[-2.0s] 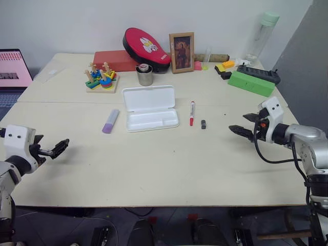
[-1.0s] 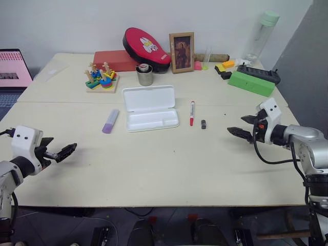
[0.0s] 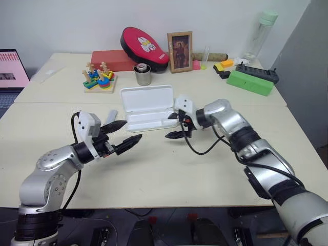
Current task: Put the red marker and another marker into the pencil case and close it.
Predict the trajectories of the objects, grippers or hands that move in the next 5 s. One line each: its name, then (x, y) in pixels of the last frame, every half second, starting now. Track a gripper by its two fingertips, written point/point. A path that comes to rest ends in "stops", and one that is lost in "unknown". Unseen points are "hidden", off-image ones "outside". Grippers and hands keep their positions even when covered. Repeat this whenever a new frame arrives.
white pencil case: (149, 109) (149, 109) (149, 109) (154, 107) (148, 115) (151, 135) stops
left gripper: (127, 121)/(142, 135) (127, 118)/(143, 131) (126, 117)/(143, 129) (120, 118)/(138, 130) (107, 125)/(125, 137) (95, 137)/(113, 151) (97, 135)/(115, 150) (98, 134)/(116, 149) (103, 127)/(121, 142) (118, 115)/(135, 129) (127, 98)/(145, 110)
right gripper: (168, 118)/(165, 136) (165, 123)/(163, 140) (165, 125)/(166, 133) (164, 125)/(165, 129) (165, 132)/(165, 137) (170, 152)/(170, 157) (169, 154)/(169, 159) (168, 157)/(168, 162) (162, 120)/(159, 142) (191, 106)/(181, 113) (194, 109)/(180, 111)

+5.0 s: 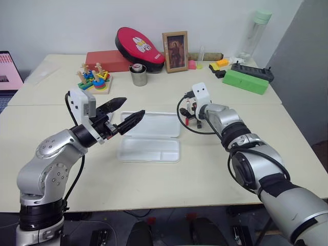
red-capped white marker: (188, 113) (188, 113) (184, 111) (176, 83) (143, 131) (146, 141) (148, 143) stops
purple highlighter marker: (106, 123) hidden hidden hidden (106, 123) (106, 123) (107, 122) (108, 122) (108, 122) (104, 120) (107, 113)
left gripper: (127, 98)/(145, 111) (128, 95)/(146, 105) (129, 92)/(148, 103) (125, 96)/(144, 108) (99, 134)/(117, 146) (94, 136)/(112, 148) (83, 127)/(104, 135) (84, 128)/(103, 131) (95, 128)/(108, 130) (96, 126)/(107, 128) (98, 119)/(108, 122)
right gripper: (194, 108)/(180, 110) (191, 116)/(182, 119) (188, 115)/(182, 118) (180, 86)/(175, 89) (150, 128)/(148, 134) (150, 138)/(150, 143) (142, 119)/(139, 139) (145, 103)/(138, 126) (148, 93)/(138, 116) (149, 90)/(140, 113) (159, 89)/(151, 114)

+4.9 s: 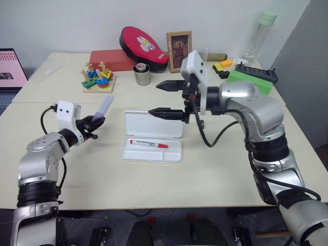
purple highlighter marker: (101, 110) (141, 136) (143, 148) (143, 153) stops
small dark gray eraser: (201, 124) (201, 124) hidden hidden hidden (203, 124) (203, 124) (194, 122) (175, 136) (172, 147) (170, 155)
left gripper: (93, 117)/(105, 118) (129, 134)/(133, 145) (132, 143)/(133, 154) (135, 145)/(134, 159) (146, 135)/(148, 153) (168, 114)/(179, 131) (172, 109)/(185, 126) (157, 120)/(169, 138) (138, 134)/(148, 153) (134, 139)/(143, 160) (134, 137)/(144, 157)
right gripper: (156, 87)/(148, 111) (176, 106)/(170, 131) (178, 117)/(172, 142) (178, 122)/(172, 147) (186, 123)/(178, 142) (207, 124)/(194, 129) (208, 124)/(200, 126) (197, 121)/(193, 124) (178, 135)/(176, 138) (174, 145)/(173, 149) (173, 141)/(169, 159)

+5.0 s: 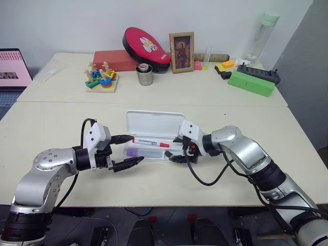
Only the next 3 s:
white pencil case: (155, 136) (152, 136) (152, 136) (151, 139) (151, 143) (151, 148) (151, 149)
left gripper: (134, 137)/(144, 157) (127, 130)/(140, 147) (109, 114)/(127, 125) (110, 116)/(127, 128) (102, 121)/(120, 132) (93, 126)/(112, 135) (87, 131)/(106, 140)
right gripper: (173, 141)/(169, 159) (169, 101)/(161, 121) (175, 93)/(172, 96) (162, 111)/(160, 114) (174, 114)/(171, 118) (186, 117)/(182, 123) (198, 117)/(192, 125)

